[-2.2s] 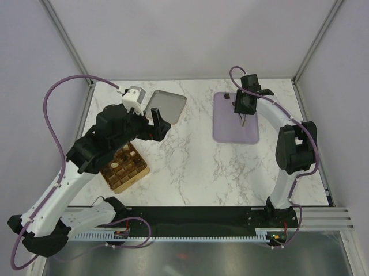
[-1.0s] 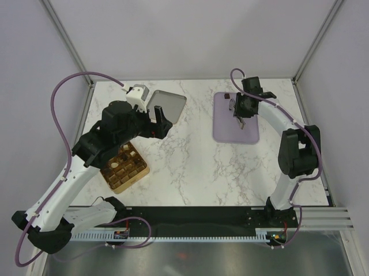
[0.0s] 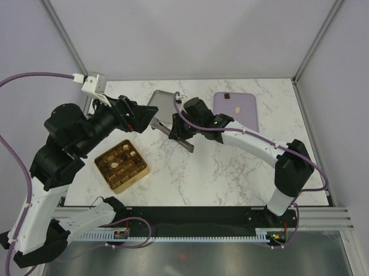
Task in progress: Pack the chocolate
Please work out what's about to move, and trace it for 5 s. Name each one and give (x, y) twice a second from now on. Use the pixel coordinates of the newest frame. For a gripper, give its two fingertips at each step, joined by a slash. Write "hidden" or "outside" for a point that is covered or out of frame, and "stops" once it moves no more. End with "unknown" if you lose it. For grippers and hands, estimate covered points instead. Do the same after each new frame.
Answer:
metal tongs: (172, 135) (147, 161) (148, 167) (146, 163) (171, 133) (228, 108) (231, 106) (233, 106) (233, 106) (234, 109) (232, 114)
dark chocolate piece: (155, 123) (125, 152) (125, 157) stops
robot's left gripper: (136, 102)/(156, 107) (124, 102)/(143, 106) (122, 102)/(142, 106) (123, 102)/(143, 106) (128, 106)/(148, 109) (146, 121)/(165, 125) (146, 125)/(165, 129) (146, 125)/(165, 129) (146, 125)/(165, 129) (145, 123)/(165, 128) (145, 118)/(165, 122)
robot's right gripper: (170, 137)/(174, 136) (147, 164)/(150, 161) (146, 171)/(151, 168) (144, 167)/(150, 163) (169, 135)/(176, 132) (223, 107)/(231, 107) (230, 107)/(239, 106) (228, 105)/(237, 104) (229, 107)/(237, 107) (231, 111)/(237, 110) (231, 117)/(236, 116)

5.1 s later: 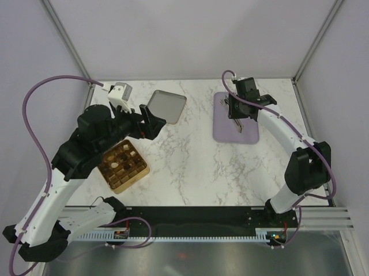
metal tongs: (232, 114) (201, 134) (170, 154) (140, 173) (139, 172) (140, 164) (177, 140) (231, 120) (239, 119) (241, 120) (238, 123)
square brown chocolate: (224, 101) (187, 123) (150, 144) (114, 165) (112, 167) stops
robot's left gripper: (144, 117)/(164, 121) (113, 102)/(135, 105) (100, 102)/(122, 105) (100, 104)/(122, 107) (99, 105)/(121, 108) (106, 104)/(128, 106) (117, 108)/(139, 111) (125, 112)/(147, 115) (125, 113)/(147, 116) (127, 112)/(148, 116) (129, 112)/(150, 116)
robot's right gripper: (230, 116)/(235, 115) (189, 129)/(194, 127) (145, 169)/(150, 165) (139, 177)/(144, 172) (138, 179)/(144, 173) (138, 170)/(143, 164) (177, 135)/(184, 132) (226, 122)/(234, 122) (234, 122)/(242, 122) stops

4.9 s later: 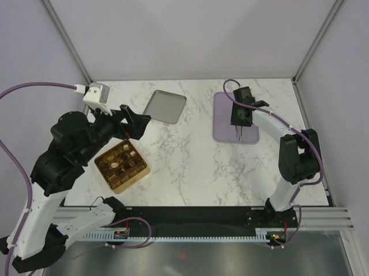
metal tongs: (239, 122) (237, 123) (233, 122) (193, 137) (151, 162) (132, 176) (134, 178) (133, 176) (139, 165) (177, 147) (193, 147)
oval white chocolate: hidden hidden (228, 109) (179, 121) (128, 152) (106, 170) (110, 175) (111, 178) stops
robot's left gripper: (128, 112)/(150, 116) (130, 111)/(152, 115) (132, 111)/(154, 115) (127, 104)/(149, 108) (105, 107)/(127, 110) (108, 108)/(130, 109) (109, 107)/(131, 109) (113, 106)/(135, 107) (115, 105)/(137, 107) (128, 110)/(150, 113) (133, 115)/(155, 118)
robot's right gripper: (235, 124)/(242, 125) (233, 124)/(239, 125) (231, 123)/(236, 124) (191, 138)/(196, 137) (145, 168)/(149, 165) (133, 180)/(137, 176) (136, 181)/(140, 177) (134, 180)/(139, 174) (138, 168)/(143, 163) (175, 144)/(182, 141) (189, 148)/(197, 146)

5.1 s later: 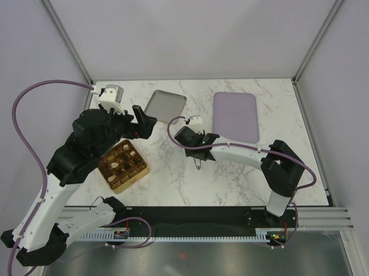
bear-print tin lid with silver underside: (165, 107) (165, 107) (165, 107) (165, 107) (165, 107) (165, 107) (165, 107) (165, 107) (165, 110) (164, 112) (164, 121)
robot's left gripper: (133, 116)/(155, 119) (133, 117)/(155, 118) (130, 119)/(151, 117) (142, 112)/(162, 111) (164, 103)/(177, 105) (177, 103)/(185, 104) (178, 115)/(184, 116) (181, 115)/(181, 115) (182, 101)/(182, 101) (173, 115)/(173, 115) (170, 127)/(170, 127)
robot's right gripper: (190, 149)/(199, 148) (191, 154)/(205, 154) (187, 152)/(206, 152) (192, 133)/(212, 132) (204, 138)/(224, 137) (209, 137)/(229, 137) (212, 138)/(232, 138) (214, 139)/(234, 139) (207, 111)/(228, 107) (196, 119)/(207, 98) (184, 130)/(183, 111)

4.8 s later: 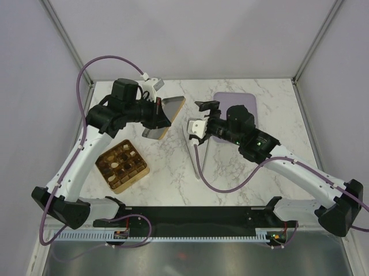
bear-print tin lid with silver underside: (164, 118) (165, 124) (164, 130) (145, 131) (129, 122) (120, 135) (114, 150) (115, 157) (118, 159) (119, 161) (119, 163)
robot's left gripper: (170, 124)/(170, 124) (171, 130)/(171, 130) (170, 135)/(170, 135) (163, 121)/(166, 122) (111, 75)/(134, 68) (98, 97)/(118, 87) (106, 112)/(124, 102) (111, 119)/(126, 107) (114, 133)/(125, 119) (114, 133)/(124, 119) (115, 136)/(125, 123)
robot's right gripper: (191, 125)/(195, 103) (182, 129)/(178, 111) (177, 129)/(171, 116) (169, 126)/(168, 124) (151, 131)/(151, 129) (134, 142)/(134, 141) (125, 148)/(125, 148) (125, 158)/(126, 158) (128, 155)/(129, 156) (130, 159)/(130, 159) (130, 160)/(131, 161)

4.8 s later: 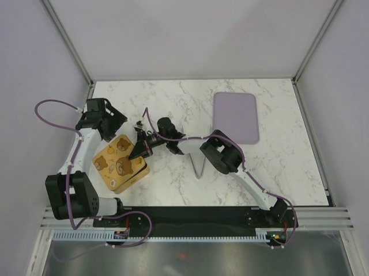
bear-print tin lid with silver underside: (119, 163) (119, 163) (120, 162) (123, 158) stops
gold chocolate box: (122, 166) (122, 166) (123, 165) (125, 161) (126, 158) stops
robot's left gripper: (115, 135)/(125, 121) (115, 137)/(125, 123) (115, 139)/(125, 125) (115, 140)/(125, 126) (114, 140)/(124, 126) (113, 138)/(123, 125) (114, 141)/(124, 127) (116, 141)/(126, 127) (116, 141)/(126, 128) (112, 133)/(123, 120) (141, 113)/(155, 111)
robot's right gripper: (130, 160)/(130, 160) (131, 161)/(131, 162) (131, 161)/(131, 161) (135, 153)/(136, 154) (140, 146)/(142, 149) (147, 140)/(150, 142) (145, 137)/(146, 137) (141, 153)/(142, 153) (141, 150)/(142, 150) (145, 148)/(148, 147) (174, 121)/(192, 118)

